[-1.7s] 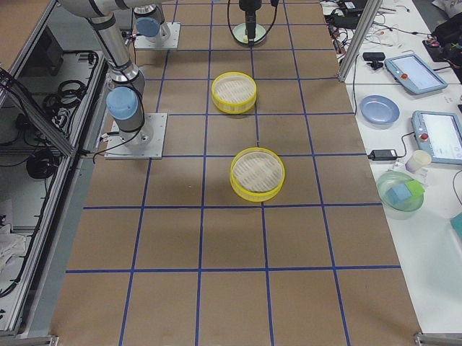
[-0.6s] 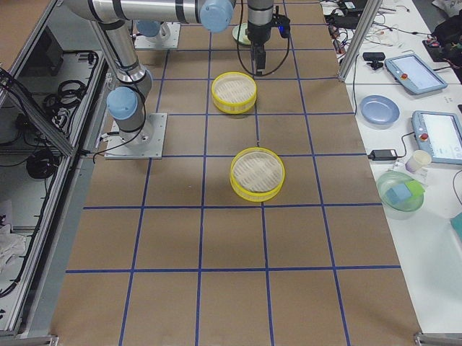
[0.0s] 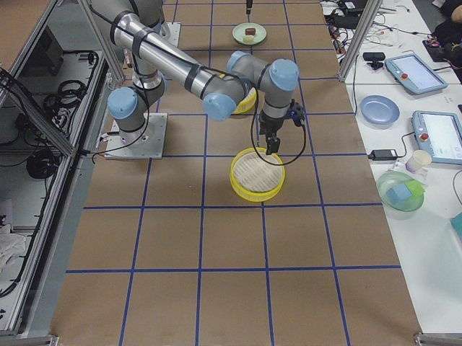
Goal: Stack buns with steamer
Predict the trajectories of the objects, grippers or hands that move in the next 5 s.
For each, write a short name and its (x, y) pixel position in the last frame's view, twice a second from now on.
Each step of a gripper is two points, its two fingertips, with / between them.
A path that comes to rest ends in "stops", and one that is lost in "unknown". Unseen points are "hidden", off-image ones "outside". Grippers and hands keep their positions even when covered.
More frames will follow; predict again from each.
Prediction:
yellow steamer basket: (257, 174) (257, 174) (257, 170) (257, 159) (256, 148) (255, 137) (251, 126) (247, 116) (245, 109) (245, 103) (244, 97)
white bun: (248, 38) (248, 38) (248, 38) (248, 38) (248, 38) (248, 40) (249, 45) (249, 51) hidden hidden hidden
robot's left gripper: (249, 5)/(249, 14) (249, 17)/(250, 25) (249, 27)/(249, 33) (248, 32)/(248, 38) (248, 37)/(248, 40) (248, 38)/(248, 39) (255, 33)/(255, 33) (252, 46)/(252, 46) (239, 65)/(239, 65) (232, 72)/(232, 72) (234, 67)/(236, 71)
robot's right gripper: (262, 134)/(268, 153) (268, 172)/(274, 191) (267, 185)/(272, 201) (268, 192)/(269, 194) (264, 176)/(265, 178) (255, 150)/(255, 152) (246, 131)/(246, 133) (245, 128)/(245, 130) (244, 128)/(244, 130) (243, 123)/(243, 124) (242, 109)/(242, 110)

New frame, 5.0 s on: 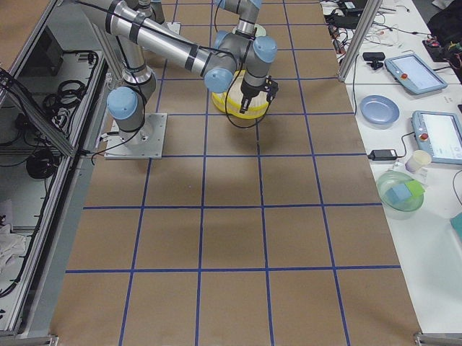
yellow steamer basket: (244, 97) (240, 90) (235, 83) stops
robot's left gripper: (235, 66)/(237, 70) (252, 36)/(254, 43) (255, 14)/(256, 21) (252, 15)/(253, 22) (251, 23)/(252, 30) (251, 29)/(252, 35) (251, 33)/(252, 34) (255, 27)/(255, 28) (259, 28)/(260, 29) (250, 45)/(250, 45) (234, 60)/(235, 60)
robot's right gripper: (242, 107)/(241, 109) (238, 96)/(237, 98) (235, 94)/(235, 95) (238, 94)/(238, 95) (238, 96)/(238, 97) (237, 97)/(237, 98) (236, 97)/(236, 99) (236, 96)/(237, 100) (244, 85)/(246, 93) (255, 49)/(256, 62) (256, 38)/(256, 52)

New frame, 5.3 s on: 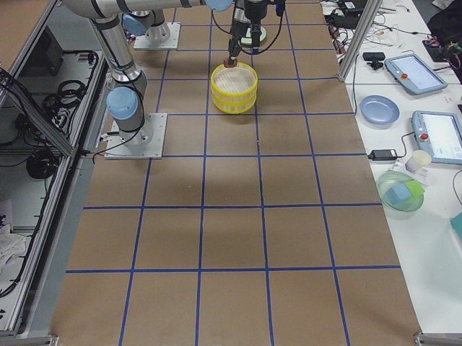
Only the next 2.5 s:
robot's left gripper: (231, 63)/(231, 64) (231, 58)/(236, 63) (242, 43)/(248, 50) (255, 10)/(259, 18) outside outside

